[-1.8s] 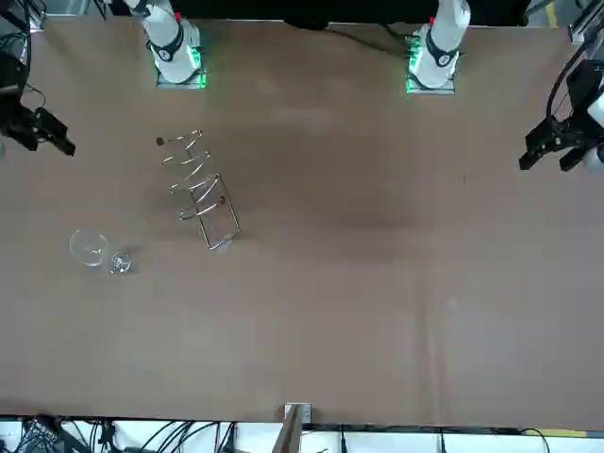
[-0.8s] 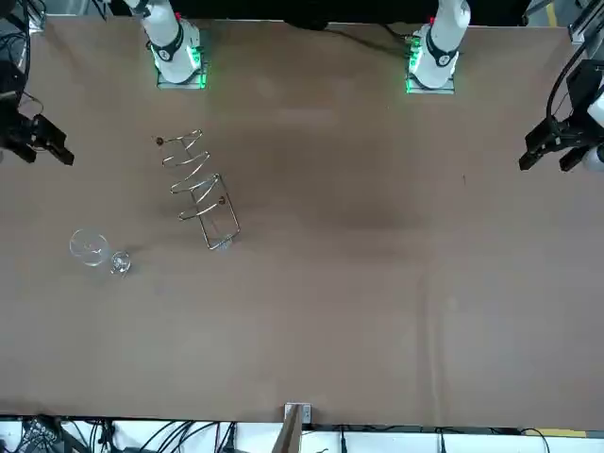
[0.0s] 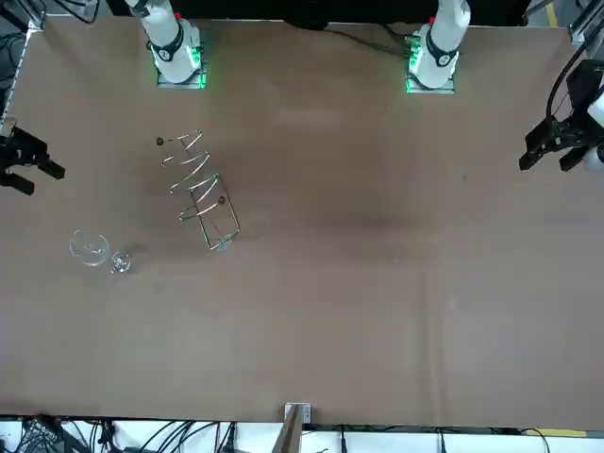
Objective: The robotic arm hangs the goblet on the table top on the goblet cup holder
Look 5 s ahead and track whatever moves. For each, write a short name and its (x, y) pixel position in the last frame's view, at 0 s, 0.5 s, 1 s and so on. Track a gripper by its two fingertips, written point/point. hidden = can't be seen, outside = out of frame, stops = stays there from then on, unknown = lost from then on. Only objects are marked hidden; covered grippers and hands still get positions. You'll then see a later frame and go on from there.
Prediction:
left gripper: (63, 175)/(32, 190) (47, 191)/(21, 213) (39, 205)/(19, 233) (60, 214)/(40, 242) (80, 223)/(61, 251) (96, 231)/(78, 258) (106, 238)/(91, 264) (115, 244)/(103, 270) (118, 248)/(109, 271) (120, 252)/(113, 269) (120, 256)/(116, 266)

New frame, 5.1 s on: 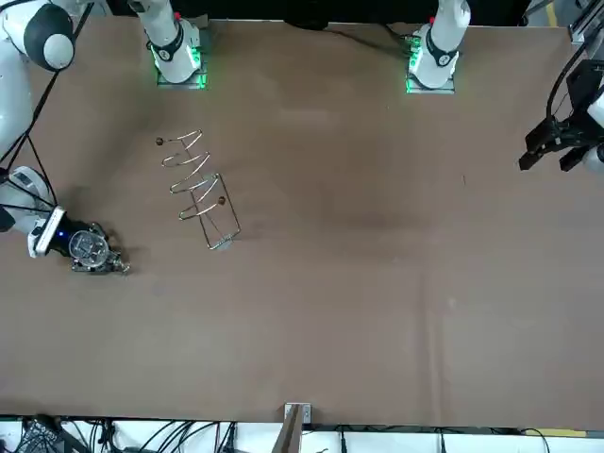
clear glass goblet: (97, 252) (95, 257) (75, 272) (66, 279) (84, 275) (110, 267) (132, 254) (145, 239) (157, 224) (165, 211) (176, 204)
left gripper: (120, 257)/(117, 264) (118, 259)/(116, 266) (103, 265)/(101, 272) (92, 257)/(90, 266) (105, 248)/(103, 254) (126, 240)/(125, 243) (148, 232)/(147, 236) (161, 221)/(160, 225) (171, 210)/(170, 215) (176, 200)/(176, 205) (186, 196)/(186, 200)

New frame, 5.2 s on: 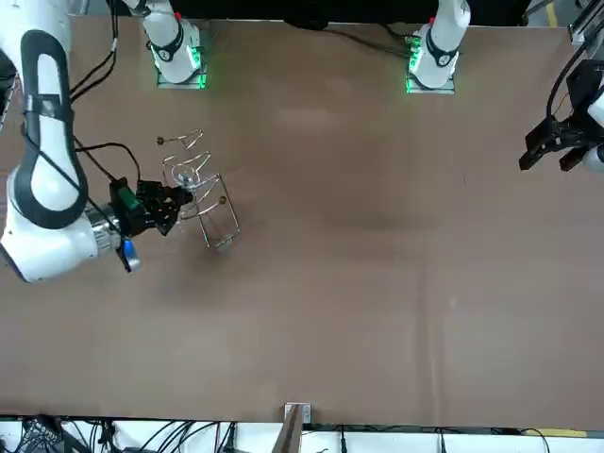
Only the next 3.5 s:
clear glass goblet: (181, 202) (190, 201) (193, 198) (200, 192) (199, 195) (195, 201) stops
left gripper: (192, 194)/(192, 199) (199, 194)/(199, 199) (197, 193)/(201, 201) (190, 192)/(200, 205) (162, 197)/(177, 218) (117, 207)/(128, 222) (84, 203)/(81, 198) (74, 195)/(64, 179)

